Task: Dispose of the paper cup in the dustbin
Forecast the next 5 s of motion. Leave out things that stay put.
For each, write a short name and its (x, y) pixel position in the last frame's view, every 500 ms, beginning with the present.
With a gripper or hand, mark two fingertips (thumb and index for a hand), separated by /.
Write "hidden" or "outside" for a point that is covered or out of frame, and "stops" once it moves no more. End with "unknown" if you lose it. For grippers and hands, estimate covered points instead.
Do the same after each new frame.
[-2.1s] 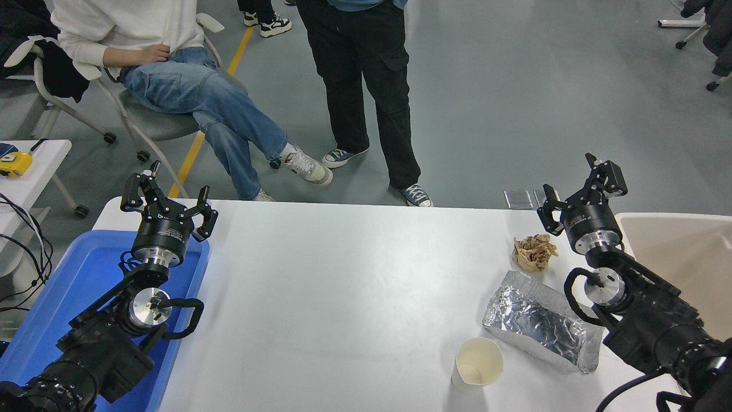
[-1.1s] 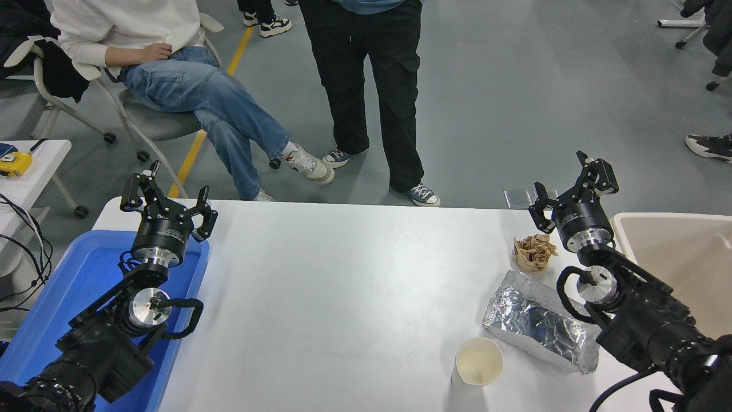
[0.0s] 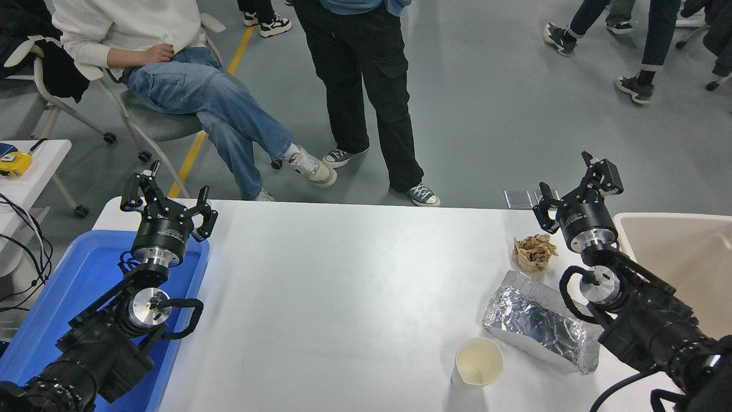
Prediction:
white paper cup: (477, 366) (477, 366) (477, 366) (477, 366) (477, 366) (477, 366) (477, 366) (477, 366) (476, 362) (472, 355) (476, 322)
robot's right gripper: (587, 151)/(548, 178) (584, 125)/(545, 159) (499, 153)/(495, 193) (444, 236)/(466, 257) (456, 313)/(487, 302) (468, 347)/(498, 325) (468, 366)/(497, 342) (468, 359)/(483, 347) (476, 347)/(476, 347) (477, 345)/(477, 345) (481, 316)/(481, 316)

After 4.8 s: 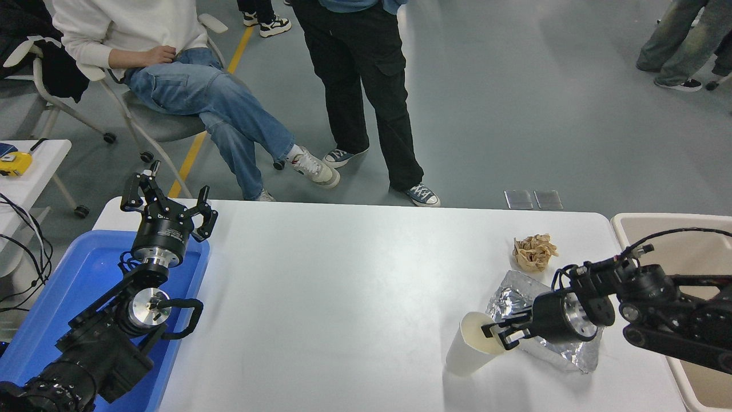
white paper cup: (474, 343) (479, 292) (505, 226) (524, 200) (548, 172) (590, 144) (663, 147) (695, 193) (705, 248) (716, 279) (722, 287)
bystander's hand: outside outside outside outside outside outside (3, 66)/(11, 78) (12, 94)/(25, 94) (18, 118)/(34, 117) (19, 126)/(33, 124) (19, 127)/(35, 129)
robot's right gripper: (480, 335)/(480, 335) (487, 281)/(487, 281) (515, 211)/(515, 211) (535, 192)/(535, 192) (555, 171)/(555, 171) (600, 146)/(600, 146) (679, 148)/(679, 148) (710, 204)/(710, 204) (721, 264)/(721, 264) outside outside

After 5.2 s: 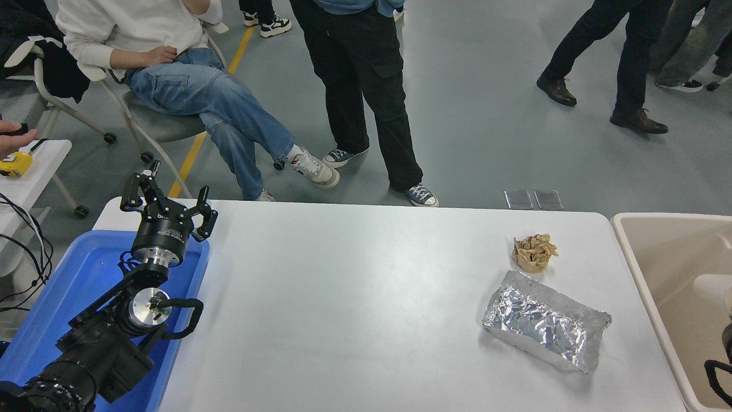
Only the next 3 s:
seated person's left-side hand: (175, 48)/(175, 55) (175, 48)/(175, 55) (175, 48)/(175, 55) (175, 48)/(175, 55) (170, 46)/(171, 54) (137, 53)/(136, 64) (96, 71)/(90, 84)
bystander's hand: (19, 127)/(35, 132) (16, 119)/(23, 133) (5, 112)/(20, 125) outside outside outside outside
robot's right gripper: outside outside (728, 260)/(717, 303) (657, 202)/(636, 241) (609, 126)/(575, 164) (580, 138)/(542, 169) unknown

